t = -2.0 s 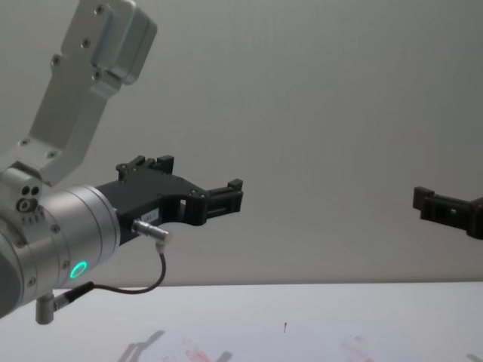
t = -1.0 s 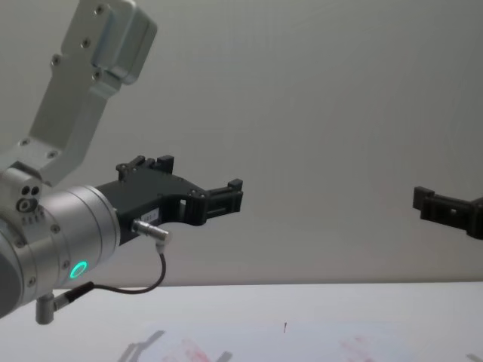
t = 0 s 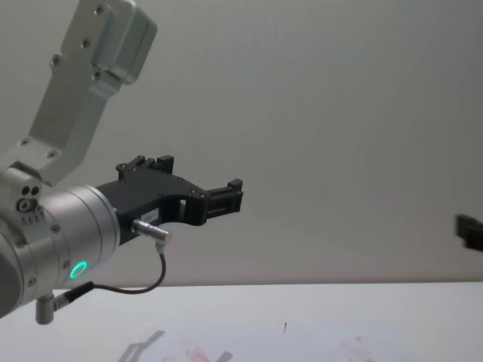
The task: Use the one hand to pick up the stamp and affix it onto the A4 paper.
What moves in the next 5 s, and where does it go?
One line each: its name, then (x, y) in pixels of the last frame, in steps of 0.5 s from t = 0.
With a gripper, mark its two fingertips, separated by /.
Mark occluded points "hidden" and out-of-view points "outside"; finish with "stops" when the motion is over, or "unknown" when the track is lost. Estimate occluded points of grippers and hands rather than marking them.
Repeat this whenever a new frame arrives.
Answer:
wooden stamp: hidden hidden hidden hidden hidden hidden hidden hidden hidden (433, 273) (358, 303)
right gripper: (460, 225)/(481, 211) outside outside outside outside outside outside outside outside (411, 271)/(430, 265) (337, 303)/(357, 295)

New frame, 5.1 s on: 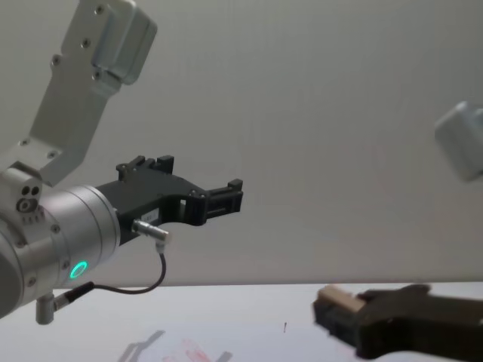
wooden stamp: (340, 310) (323, 336) (306, 360) (308, 346) (310, 330) (326, 300) (405, 237) (481, 264) hidden hidden hidden
right gripper: (319, 311)/(339, 303) (306, 336)/(327, 333) (294, 360)/(315, 360) (293, 347)/(314, 344) (293, 331)/(313, 326) (307, 301)/(327, 294) (388, 237)/(404, 231) (477, 276)/(481, 270) outside outside outside

